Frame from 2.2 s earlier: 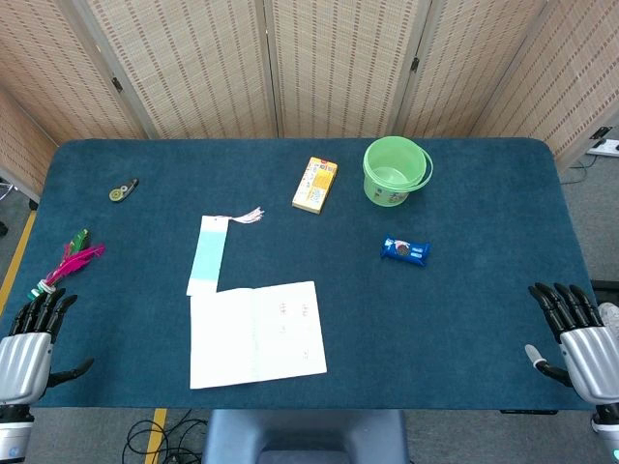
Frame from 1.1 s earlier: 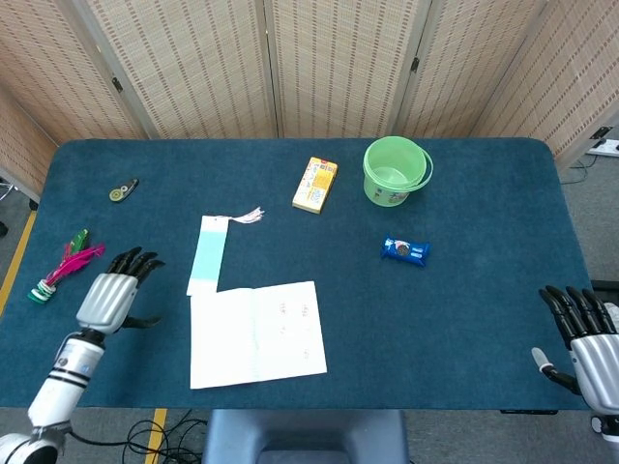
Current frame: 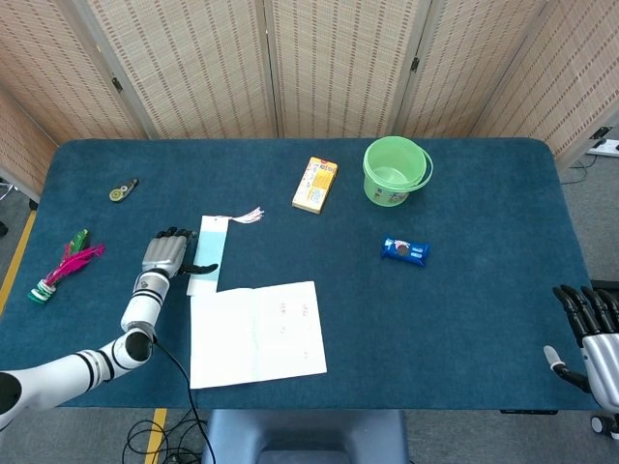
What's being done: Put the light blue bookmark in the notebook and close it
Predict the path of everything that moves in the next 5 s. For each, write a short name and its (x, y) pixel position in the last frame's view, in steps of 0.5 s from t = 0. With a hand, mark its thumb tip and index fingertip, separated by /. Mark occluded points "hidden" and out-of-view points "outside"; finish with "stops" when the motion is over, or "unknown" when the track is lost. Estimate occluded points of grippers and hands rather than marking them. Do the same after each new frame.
light blue tasseled bookmark: (208, 255) (212, 256) (222, 257) (237, 265) (243, 273) stops
left robot hand: (218, 266)/(195, 234) (226, 271)/(206, 238) (241, 280)/(222, 245) (258, 300)/(247, 259) (266, 319)/(261, 275) (256, 324)/(252, 282) (245, 313)/(236, 271) (254, 319)/(249, 276) (258, 330)/(254, 286) (253, 339)/(250, 293) (250, 324)/(255, 275)
right robot hand: (546, 348)/(554, 288) (550, 348)/(557, 288) (551, 348)/(559, 288) (554, 349)/(563, 290) (555, 350)/(564, 291) (556, 351)/(565, 292) (558, 352)/(568, 293) (560, 353)/(571, 294) stops

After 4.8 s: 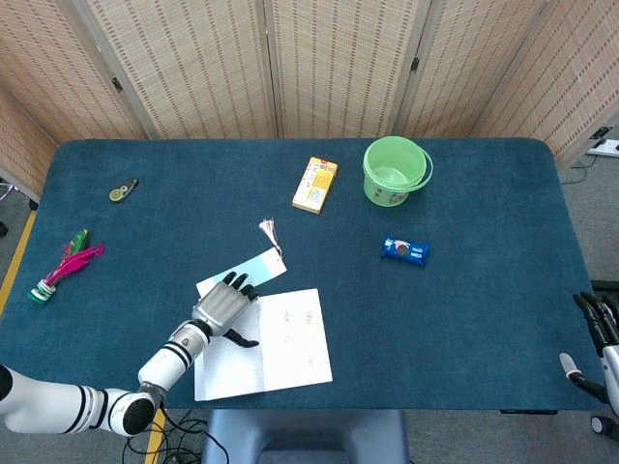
light blue tasseled bookmark: (243, 273) (243, 273) (243, 273) (243, 273) (243, 273) (241, 272) (234, 270) (223, 267) stops
left robot hand: (259, 343)/(258, 297) (243, 307)/(253, 258) (245, 296)/(254, 247) (249, 294)/(255, 246) (245, 295)/(253, 248) (242, 297)/(252, 247) (229, 292)/(239, 242) (209, 283)/(219, 235) (213, 285)/(226, 234) (198, 288)/(212, 234) (205, 295)/(216, 244)

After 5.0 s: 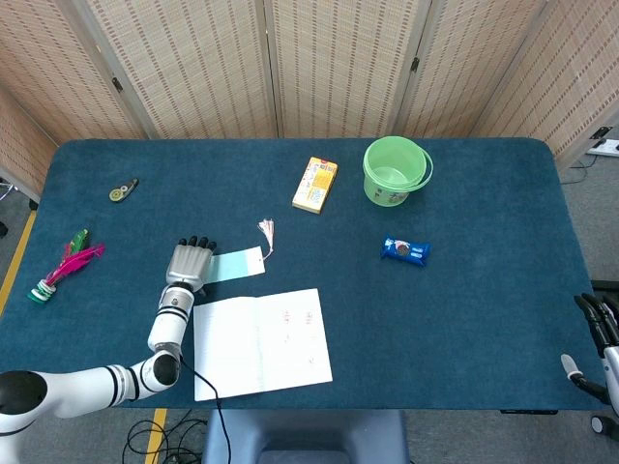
light blue tasseled bookmark: (223, 267) (223, 267) (223, 267) (222, 267) (220, 269) (222, 262) (247, 276) (276, 336) (285, 383) (285, 378) (285, 357)
left robot hand: (205, 295)/(216, 244) (210, 290)/(212, 246) (221, 285)/(217, 249) (221, 284)/(217, 250) (219, 283)/(218, 250) (221, 276)/(221, 243) (242, 291)/(247, 251) (264, 349)/(285, 313) (270, 388)/(297, 359) (274, 380)/(301, 358) (273, 358)/(300, 339)

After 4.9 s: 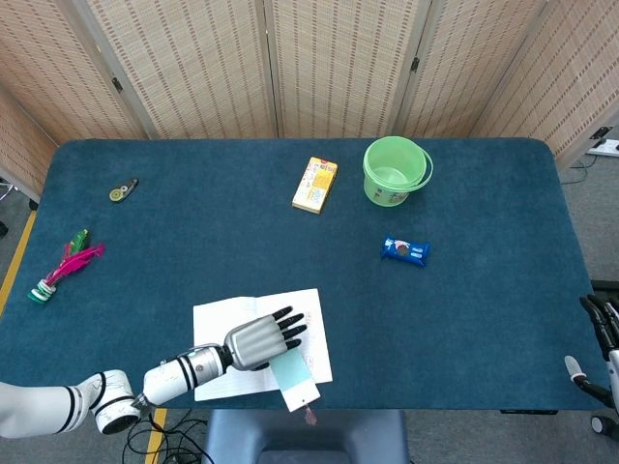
light blue tasseled bookmark: (285, 361) (281, 341) stops
left robot hand: (274, 362)/(301, 342) (271, 345)/(298, 327) (269, 344)/(296, 327) (270, 345)/(299, 325) (271, 349)/(302, 330) (272, 358)/(290, 338) (261, 339)/(273, 320) (262, 332)/(272, 313) (266, 331)/(277, 313) (279, 360)/(293, 341) (287, 381)/(303, 362)

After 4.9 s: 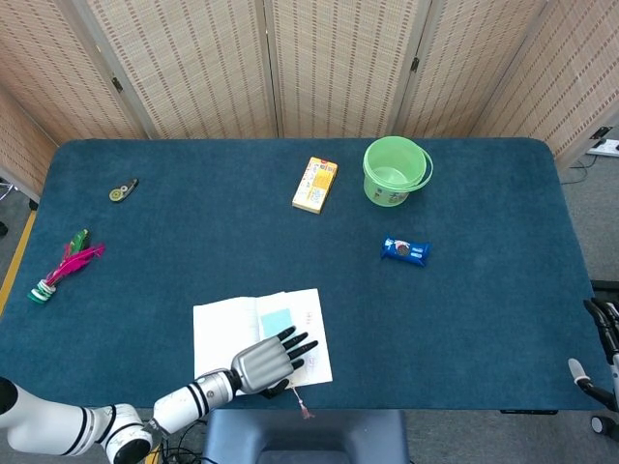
left robot hand: (288, 381)/(304, 362) (284, 382)/(299, 364) (280, 384)/(296, 365) (279, 383)/(294, 363) (282, 399)/(297, 381) (283, 407)/(299, 390) (280, 407)/(296, 389) (274, 405)/(294, 380) (268, 388)/(291, 355) (266, 319)/(279, 293) (263, 304)/(270, 285)

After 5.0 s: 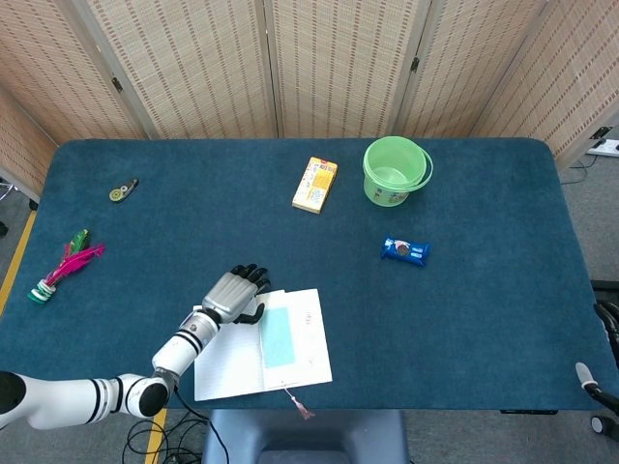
left robot hand: (263, 304)/(270, 285) (262, 304)/(268, 287) (262, 309)/(268, 290) (253, 306)/(263, 282) (238, 305)/(252, 276) (200, 320)/(222, 281) (175, 355)/(200, 310) (173, 385)/(204, 342) (184, 394)/(218, 354) (192, 391)/(225, 353) (201, 390)/(235, 351)
right robot hand: (578, 364)/(595, 305) (579, 364)/(596, 305) (577, 363)/(593, 304) (580, 363)/(595, 303) (580, 362)/(595, 302) (573, 359)/(585, 299) (564, 357)/(574, 298) (553, 356)/(560, 296) (551, 357)/(558, 297) (555, 358)/(564, 298) (559, 360)/(569, 300)

